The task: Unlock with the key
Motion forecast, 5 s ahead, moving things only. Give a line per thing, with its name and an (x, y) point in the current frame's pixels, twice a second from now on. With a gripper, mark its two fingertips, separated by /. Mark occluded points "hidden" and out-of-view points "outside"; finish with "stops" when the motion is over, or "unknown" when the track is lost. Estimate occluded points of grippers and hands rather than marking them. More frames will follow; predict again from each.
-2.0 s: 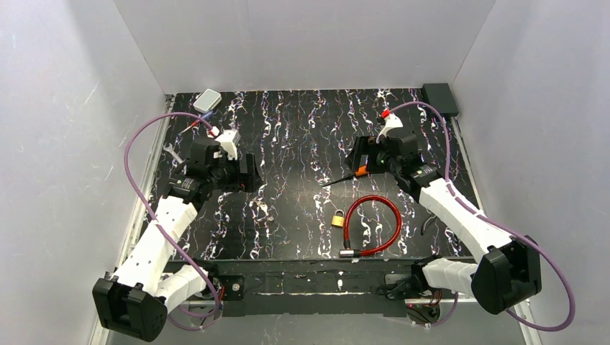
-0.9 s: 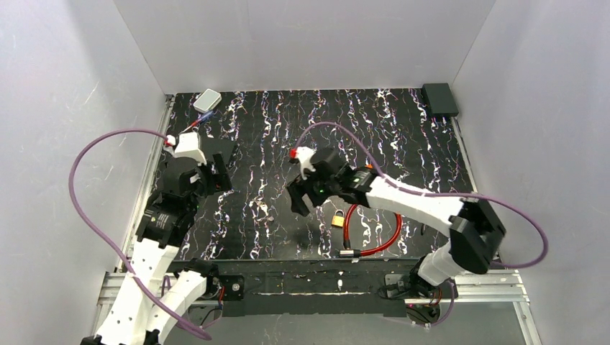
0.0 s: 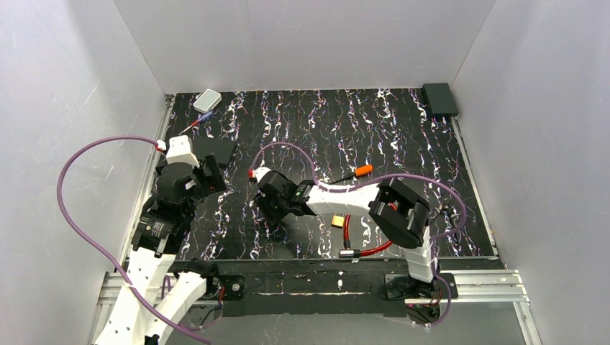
robot's left gripper: (188, 175)/(219, 169) (188, 175)/(219, 169) (191, 175)/(221, 169) (218, 172)/(245, 172) (265, 178)/(278, 174) (295, 183)/(303, 184) (302, 181)/(307, 182) (307, 182)/(310, 183) (307, 186)/(310, 186) stops
robot's right gripper: (266, 219)/(274, 212) (272, 217)/(273, 216) (274, 217)/(274, 217) (288, 208)/(288, 208) (309, 191)/(309, 191) (315, 192)/(315, 192) (313, 192)/(313, 192) (312, 192)/(312, 192) (312, 190)/(312, 190) (312, 191)/(312, 191) (311, 196)/(324, 182)

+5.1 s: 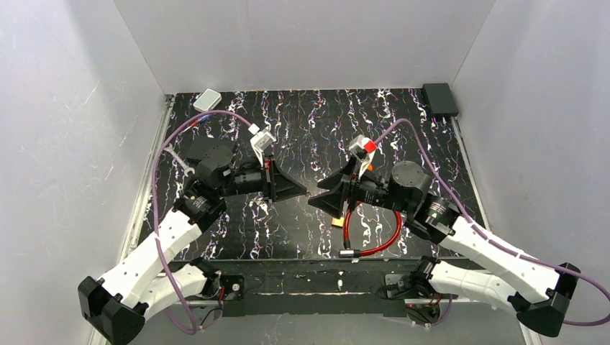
robot's left gripper: (307, 189)/(307, 190) (305, 192)/(306, 193) (304, 193)/(304, 193) (303, 193)/(304, 193) (303, 192)/(303, 193) (297, 184)/(306, 199) (291, 190)/(308, 194) (313, 202)/(333, 209) (327, 216)/(344, 225) (324, 218)/(339, 227) (324, 218)/(344, 228)
robot's right gripper: (308, 199)/(317, 184) (304, 199)/(308, 189) (301, 199)/(304, 191) (301, 201)/(303, 194) (301, 199)/(302, 197) (305, 199)/(305, 199) (343, 186)/(343, 186) (381, 183)/(381, 183) (396, 183)/(396, 183) stops

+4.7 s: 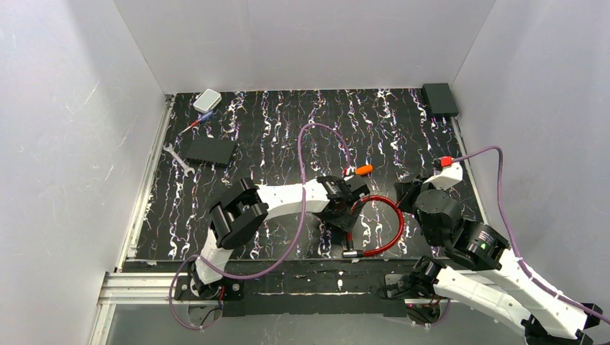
small metal key: hidden hidden hidden hidden hidden hidden hidden hidden hidden (333, 181) (321, 177)
brass padlock: hidden hidden hidden (336, 221) (336, 221) hidden hidden hidden (315, 163) (305, 157) (309, 162)
robot's left gripper: (324, 218)/(344, 228) (325, 216)/(344, 224) (327, 216)/(342, 222) (327, 216)/(344, 221) (331, 217)/(340, 219) (329, 217)/(339, 220) (324, 202)/(333, 204) (312, 180)/(321, 178) (314, 163)/(322, 158) (302, 161)/(308, 153) (310, 167)/(315, 159)
robot's right gripper: (397, 183)/(397, 183) (396, 184)/(396, 184) (396, 184)/(396, 184) (395, 184)/(395, 184) (393, 185)/(393, 185) (388, 185)/(388, 185) (380, 184)/(380, 184) (373, 184)/(373, 184) (357, 180)/(357, 180) (333, 183)/(333, 183) (321, 176)/(321, 176)

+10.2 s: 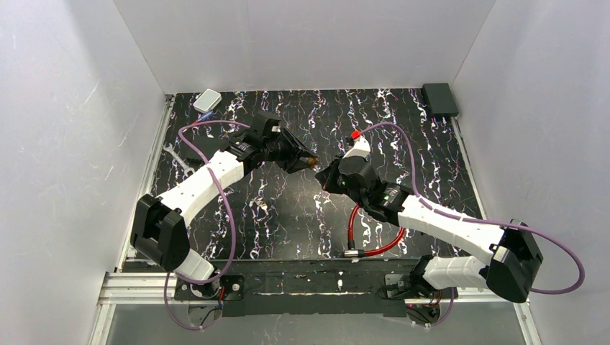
small metal key: (315, 172) (315, 167) (312, 170) (308, 174) (308, 172) (307, 169) (306, 167) (305, 165) (304, 163) (303, 160) (304, 157)
brass padlock: (311, 161) (310, 161) (303, 163) (302, 162) (302, 161) (302, 160) (302, 159) (301, 157) (300, 156) (299, 154) (300, 150)
robot's left gripper: (309, 164)/(315, 156) (309, 163)/(314, 155) (301, 165)/(308, 157) (300, 164)/(306, 157) (300, 164)/(306, 157) (301, 164)/(307, 156) (301, 162)/(308, 155) (300, 160)/(307, 153) (300, 159)/(306, 152) (298, 157)/(305, 151) (298, 154)/(305, 147)
robot's right gripper: (319, 174)/(319, 174) (320, 169)/(320, 169) (315, 175)/(315, 175) (310, 179)/(310, 179) (311, 175)/(311, 175) (310, 173)/(310, 173) (311, 172)/(311, 172) (309, 168)/(309, 168) (309, 167)/(309, 167) (307, 165)/(307, 165) (306, 160)/(306, 160)

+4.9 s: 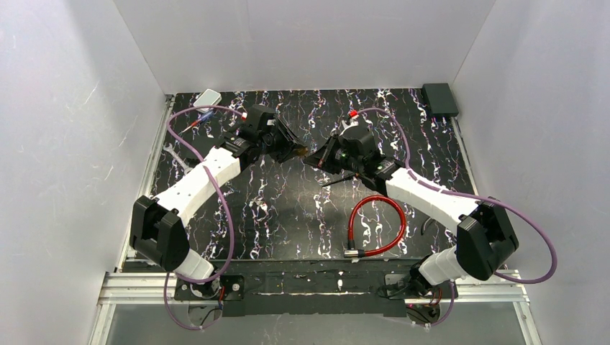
robot's right gripper: (307, 159)/(307, 159) (309, 156)/(309, 156) (310, 153)/(310, 153) (310, 149)/(310, 149) (302, 154)/(312, 152) (310, 155)/(315, 154) (312, 156)/(316, 156) (314, 158)/(314, 158) (314, 156)/(314, 156) (313, 149)/(313, 149) (312, 145)/(312, 145)

